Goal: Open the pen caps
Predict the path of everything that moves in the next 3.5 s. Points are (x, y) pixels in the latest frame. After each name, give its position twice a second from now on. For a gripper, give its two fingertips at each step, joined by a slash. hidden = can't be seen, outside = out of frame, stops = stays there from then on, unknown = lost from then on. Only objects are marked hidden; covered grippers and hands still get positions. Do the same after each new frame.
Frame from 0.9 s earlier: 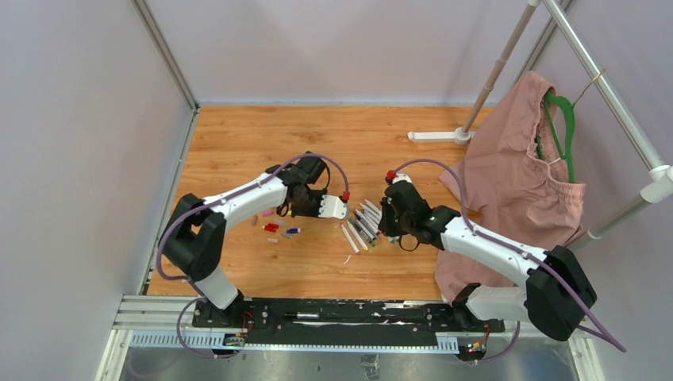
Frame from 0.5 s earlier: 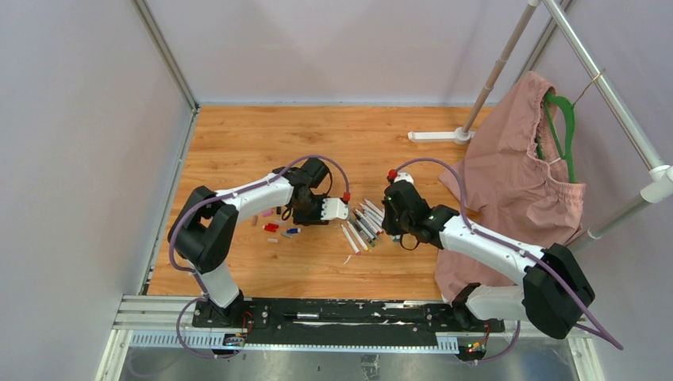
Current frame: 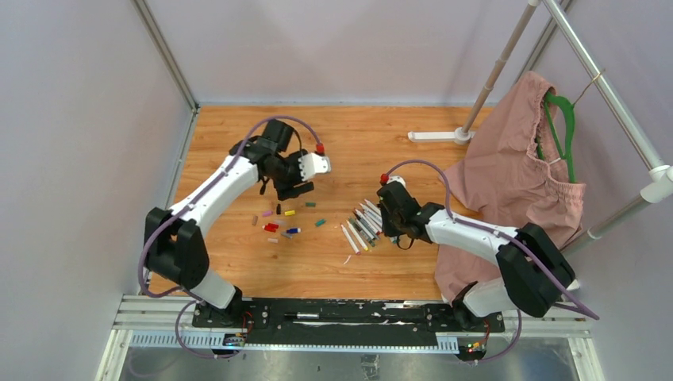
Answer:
robot's left gripper: (295, 178)/(298, 197) (278, 179)/(286, 198) (277, 184)/(285, 202) (263, 177)/(279, 199) (246, 192)/(271, 203) (245, 179)/(271, 187) stops
robot's right gripper: (386, 228)/(388, 227) (391, 220)/(394, 219) (392, 218)/(400, 217) (383, 208)/(411, 205) (445, 195)/(477, 200) (469, 201)/(499, 213) (449, 199)/(479, 203) (448, 192)/(478, 196)

